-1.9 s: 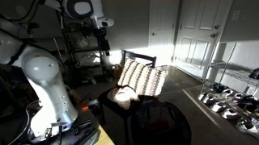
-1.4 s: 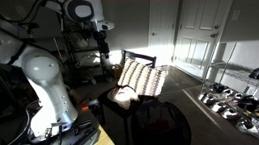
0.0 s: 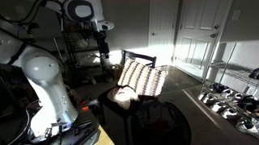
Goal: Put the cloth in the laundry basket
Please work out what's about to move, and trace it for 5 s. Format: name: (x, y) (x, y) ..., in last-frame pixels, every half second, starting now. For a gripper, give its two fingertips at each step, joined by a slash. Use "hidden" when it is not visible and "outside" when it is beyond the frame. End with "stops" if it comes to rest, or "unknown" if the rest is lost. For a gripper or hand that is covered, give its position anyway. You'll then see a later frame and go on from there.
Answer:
gripper: (107, 58)/(103, 54) (107, 58)/(103, 54) (107, 58)/(103, 54) (109, 57)/(104, 53) (107, 62)/(103, 59) (114, 68)/(109, 66) (117, 69)/(112, 66) (116, 70)/(111, 67) (115, 78)/(110, 75) (119, 83)/(115, 81) (123, 89)/(119, 86)

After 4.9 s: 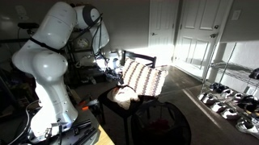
cream cloth: (123, 97) (123, 97) (123, 97) (123, 97) (123, 96) (123, 95) (123, 93) (122, 91) (125, 89) (128, 88) (131, 86)
gripper: (122, 87)/(118, 85) (124, 90)/(120, 88) (126, 93)/(121, 90) (126, 93)/(122, 91) (125, 93)/(124, 92) (124, 91)/(124, 90) (122, 85)/(122, 85) (120, 82)/(119, 82) (123, 79)/(122, 78) (127, 77)/(126, 76) (131, 73)/(131, 73)

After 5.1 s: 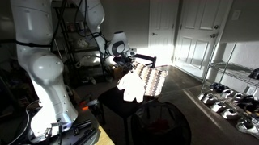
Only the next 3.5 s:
cream cloth: (132, 86) (139, 89) (147, 92) (152, 94) (154, 102) (153, 121) (157, 124) (157, 124)
gripper: (132, 73)/(132, 73) (143, 73)/(142, 73) (150, 77)/(150, 77) (152, 79)/(152, 79) (155, 81)/(154, 80) (152, 80)/(151, 78) (146, 81)/(143, 76) (145, 81)/(142, 76)

